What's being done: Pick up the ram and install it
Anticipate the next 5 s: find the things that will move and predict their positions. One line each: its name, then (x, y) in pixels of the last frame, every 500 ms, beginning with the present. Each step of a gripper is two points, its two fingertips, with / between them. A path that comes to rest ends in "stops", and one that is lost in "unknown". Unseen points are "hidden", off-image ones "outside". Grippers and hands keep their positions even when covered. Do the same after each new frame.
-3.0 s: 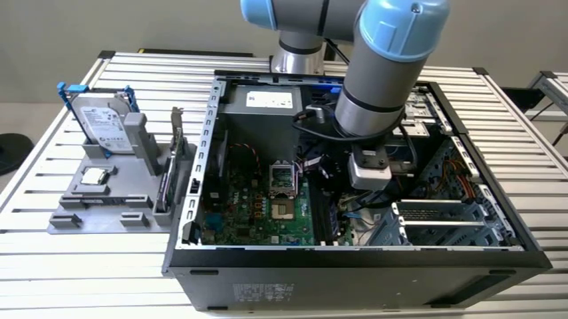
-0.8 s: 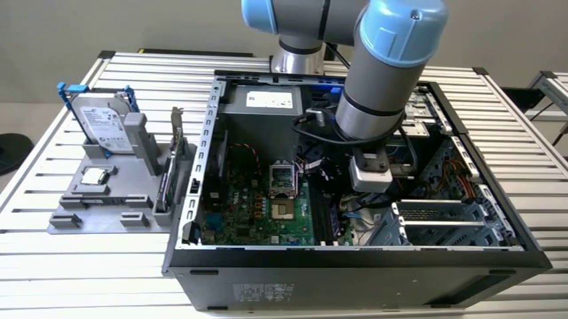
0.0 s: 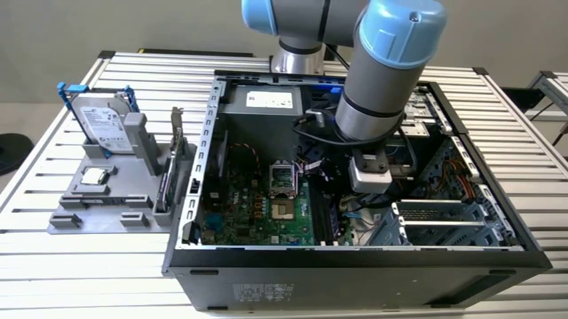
gripper: (329, 205)/(334, 205) (329, 206)/(334, 206) (329, 206)/(334, 206) (309, 200)/(357, 203) (309, 200)/(357, 203) (309, 197)/(358, 201) (311, 191)/(361, 195) (312, 186)/(364, 190) (336, 193)/(336, 193) stops

